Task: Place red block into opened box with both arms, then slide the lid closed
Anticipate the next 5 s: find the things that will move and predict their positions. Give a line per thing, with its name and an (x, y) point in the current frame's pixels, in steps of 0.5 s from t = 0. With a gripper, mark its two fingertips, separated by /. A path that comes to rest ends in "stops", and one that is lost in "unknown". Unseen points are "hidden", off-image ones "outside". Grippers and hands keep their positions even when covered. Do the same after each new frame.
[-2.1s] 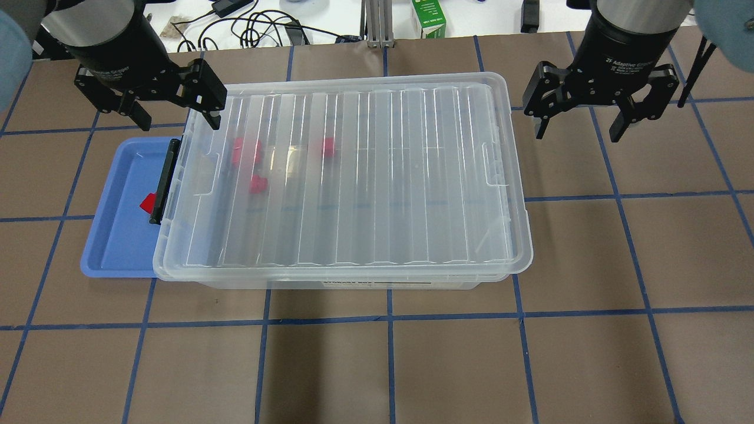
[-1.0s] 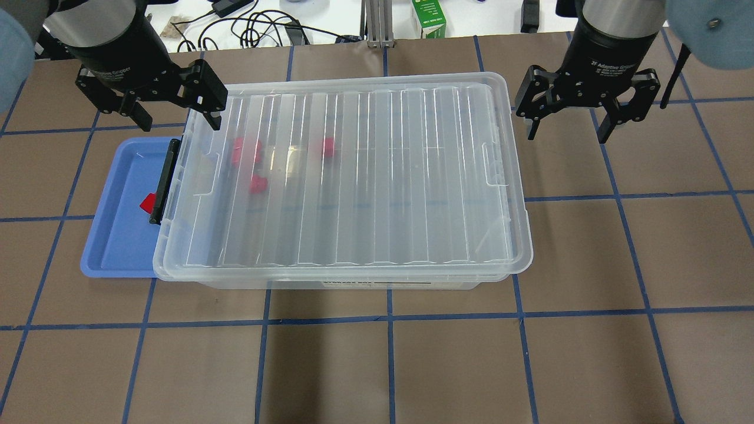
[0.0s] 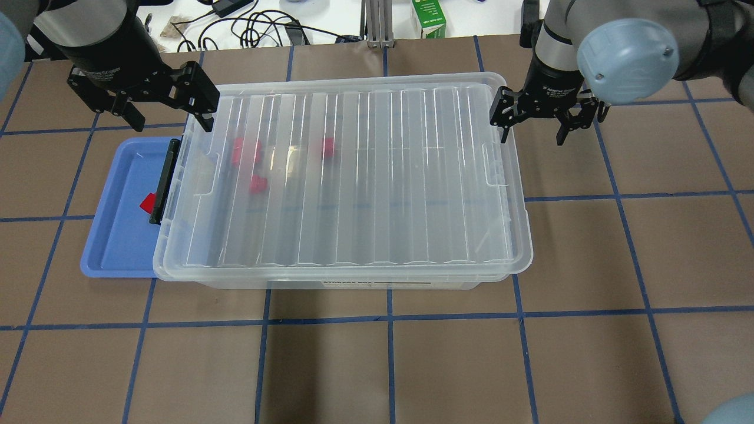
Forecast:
clear plastic lid: (345, 178) (346, 178) (355, 177) (379, 175) (403, 174) (426, 174) (446, 172) (455, 172) stops
red block: (151, 204) (151, 204) (151, 204) (151, 204) (151, 204) (151, 204) (151, 204) (151, 204) (151, 204) (149, 201) (133, 170)
robot's left gripper: (145, 126)/(208, 126) (146, 126)/(209, 126) (140, 127)/(201, 130) (86, 136)/(140, 142) (41, 151)/(82, 161) (75, 176)/(106, 189) (111, 181)/(139, 194) (123, 187)/(150, 200) (132, 196)/(158, 207) (143, 205)/(164, 212) (136, 191)/(147, 194)
robot's right gripper: (505, 139)/(557, 141) (504, 145)/(554, 147) (513, 146)/(564, 146) (532, 143)/(582, 144) (556, 141)/(606, 140) (576, 140)/(626, 138) (598, 139)/(648, 136) (607, 139)/(656, 135) (609, 137)/(659, 133) (624, 128)/(679, 123) (639, 126)/(702, 122)

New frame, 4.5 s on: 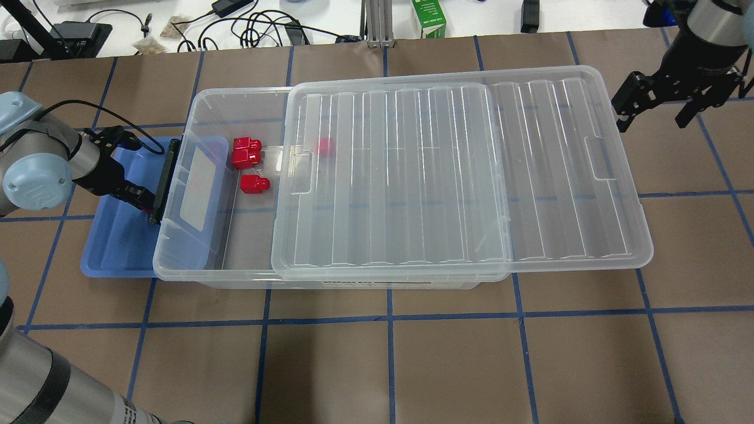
red block: (151, 204) (134, 172) (121, 142) (179, 138) (221, 176) (239, 197) (250, 205) (255, 209) (257, 212) (260, 213) (263, 215)
robot's left gripper: (141, 204)/(164, 212) (139, 194)/(150, 196) (116, 152)/(129, 155) (177, 145)/(193, 146) (222, 185)/(238, 185) (236, 202)/(251, 202) (247, 210)/(261, 210) (250, 215)/(265, 215) (247, 214)/(267, 213) (223, 193)/(262, 193) (193, 146)/(242, 143)
robot's right gripper: (622, 128)/(677, 124) (638, 125)/(701, 122) (653, 130)/(719, 124) (650, 135)/(716, 129) (647, 140)/(712, 135) (646, 141)/(711, 135) (645, 143)/(709, 137) (640, 151)/(703, 145) stops

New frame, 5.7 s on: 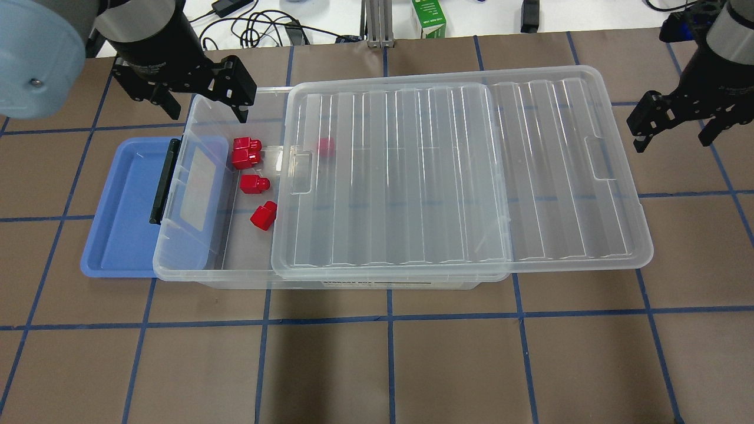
clear plastic lid: (459, 171) (459, 171) (459, 171) (452, 172) (429, 173) (391, 174) (367, 174) (345, 173) stops
robot's left gripper: (180, 114)/(242, 116) (169, 116)/(231, 116) (165, 115)/(227, 114) (164, 115)/(225, 114) (164, 115)/(226, 114) (164, 115)/(226, 115) (159, 119)/(222, 118) (153, 125)/(216, 124) stops
robot's right gripper: (639, 147)/(700, 141) (634, 150)/(690, 144) (638, 162)/(690, 158) (622, 167)/(672, 165) (596, 164)/(645, 164) (558, 164)/(608, 165) (525, 165)/(574, 167) (516, 164)/(565, 167) (513, 165)/(562, 168) (514, 160)/(564, 162) (529, 150)/(584, 151)

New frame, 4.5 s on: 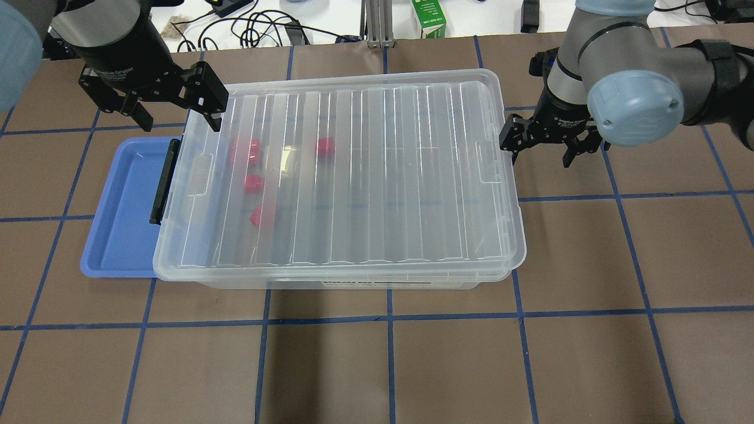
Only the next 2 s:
robot's right gripper: (513, 161)/(563, 163) (527, 151)/(582, 152) (548, 144)/(610, 145) stops

